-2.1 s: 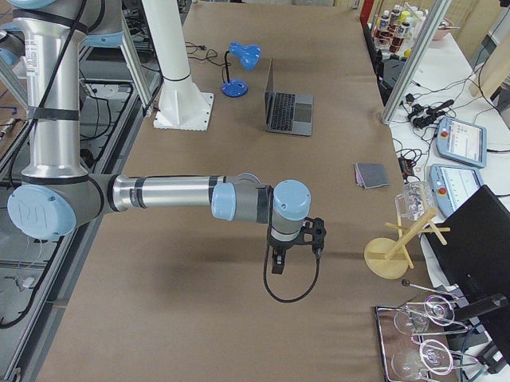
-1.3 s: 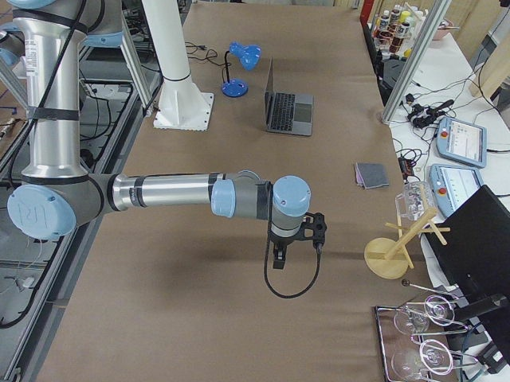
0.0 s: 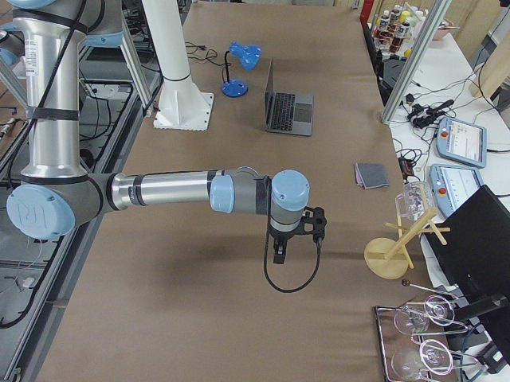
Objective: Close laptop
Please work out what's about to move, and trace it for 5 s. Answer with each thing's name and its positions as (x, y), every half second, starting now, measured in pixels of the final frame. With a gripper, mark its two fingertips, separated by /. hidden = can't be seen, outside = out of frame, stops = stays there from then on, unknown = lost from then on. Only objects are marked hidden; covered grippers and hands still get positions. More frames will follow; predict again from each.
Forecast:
robot's left gripper: outside/(288, 1) outside/(288, 1) outside/(290, 0) (299, 3)/(301, 6) (299, 31)/(299, 31) (288, 51)/(288, 51) (279, 57)/(279, 57) (268, 58)/(268, 58) (262, 61)/(262, 61) (260, 64)/(260, 64) (259, 66)/(259, 66)
robot's right gripper: (279, 228)/(278, 256) (276, 221)/(275, 249) (278, 213)/(278, 241) (295, 177)/(292, 201) (288, 146)/(287, 156) (272, 130)/(272, 130) (254, 113)/(254, 113) (245, 108)/(245, 108) (244, 103)/(244, 103) (250, 98)/(250, 98) (255, 94)/(255, 94)

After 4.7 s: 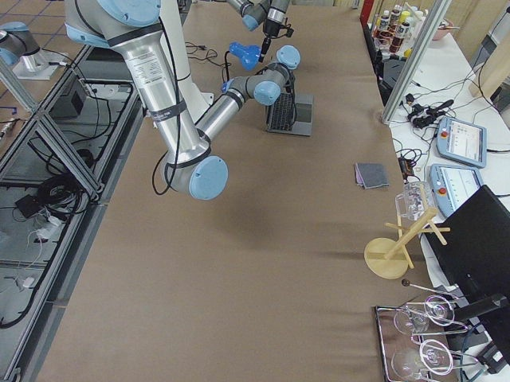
robot's left gripper: (259, 65)/(259, 65) (259, 67)/(259, 67) (261, 69)/(261, 69) (267, 73)/(267, 73) (278, 73)/(278, 73) (286, 74)/(286, 74) (297, 83)/(297, 83) (304, 89)/(304, 89) (305, 93)/(305, 93) (304, 97)/(304, 97) (311, 87)/(311, 87)
robot's right gripper: (253, 96)/(253, 96) (256, 94)/(256, 94) (261, 94)/(261, 94) (269, 95)/(269, 95) (276, 94)/(276, 94) (287, 99)/(287, 99) (297, 103)/(297, 103) (304, 112)/(304, 112) (304, 117)/(304, 117) (303, 120)/(303, 120) (313, 110)/(313, 110)

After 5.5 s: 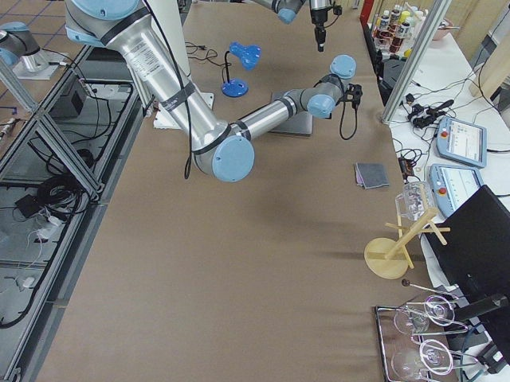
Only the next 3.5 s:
robot's left gripper: (318, 53)/(319, 54) (314, 9)/(316, 12) outside outside stops
robot's right gripper: (325, 111)/(324, 116) (337, 138)/(335, 159) (331, 201)/(335, 225) (311, 241)/(319, 268) (298, 240)/(305, 267) (298, 233)/(305, 260) (297, 225)/(303, 252) (295, 225)/(301, 253)

